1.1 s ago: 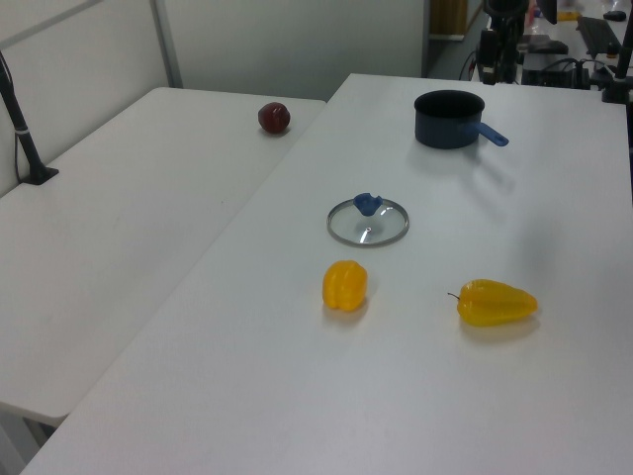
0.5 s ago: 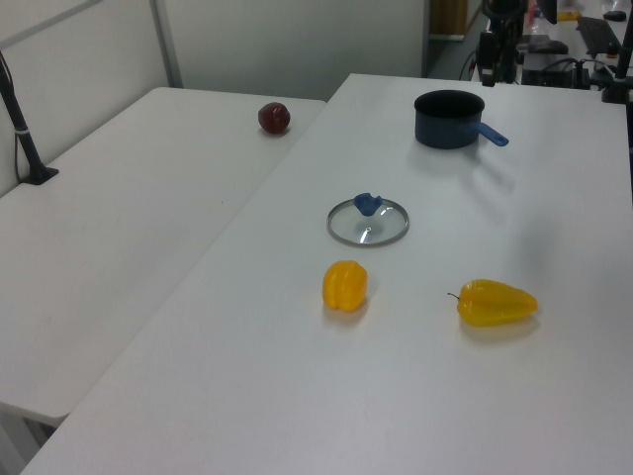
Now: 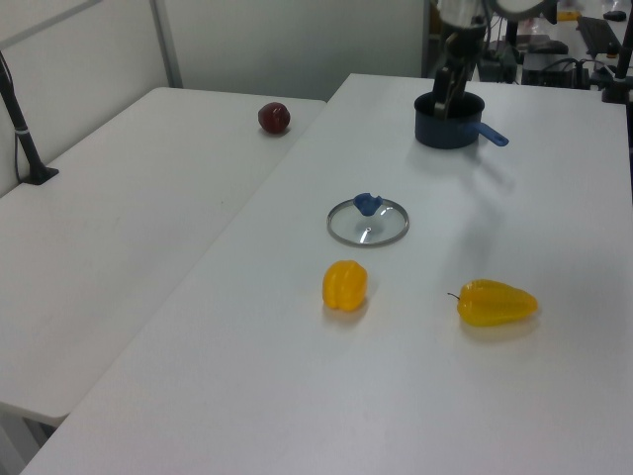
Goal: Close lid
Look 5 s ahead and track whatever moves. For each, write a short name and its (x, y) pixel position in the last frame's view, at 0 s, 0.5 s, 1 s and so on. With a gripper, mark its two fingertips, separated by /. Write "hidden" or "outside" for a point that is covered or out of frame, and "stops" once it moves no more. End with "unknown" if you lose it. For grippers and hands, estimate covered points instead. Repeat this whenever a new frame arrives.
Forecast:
glass lid with blue knob: (368, 220) (368, 220) (368, 220) (368, 220) (368, 220) (368, 220) (367, 217) (387, 160) (418, 106) (453, 83) (450, 96)
gripper: (456, 99)/(439, 119) (410, 149)/(393, 169) (387, 181)/(369, 202) (381, 193)/(365, 212) (378, 194)/(364, 213) (375, 195)/(363, 212) (373, 195)/(363, 209) (389, 139)/(377, 152) (428, 84)/(412, 94) (464, 63)/(447, 72) (460, 76)/(444, 85)

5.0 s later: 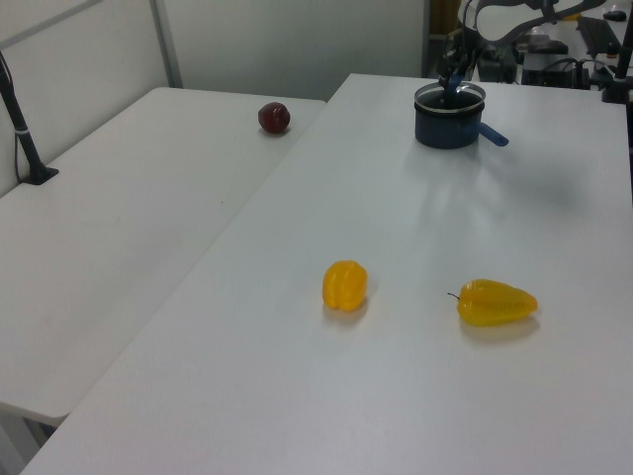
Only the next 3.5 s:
gripper: (460, 76)/(444, 85) (461, 76)/(445, 83) (460, 78)/(445, 86) (460, 81)/(445, 89) (461, 83)/(445, 91) (459, 83)/(444, 91) (463, 77)/(439, 89) (462, 62)/(439, 77)

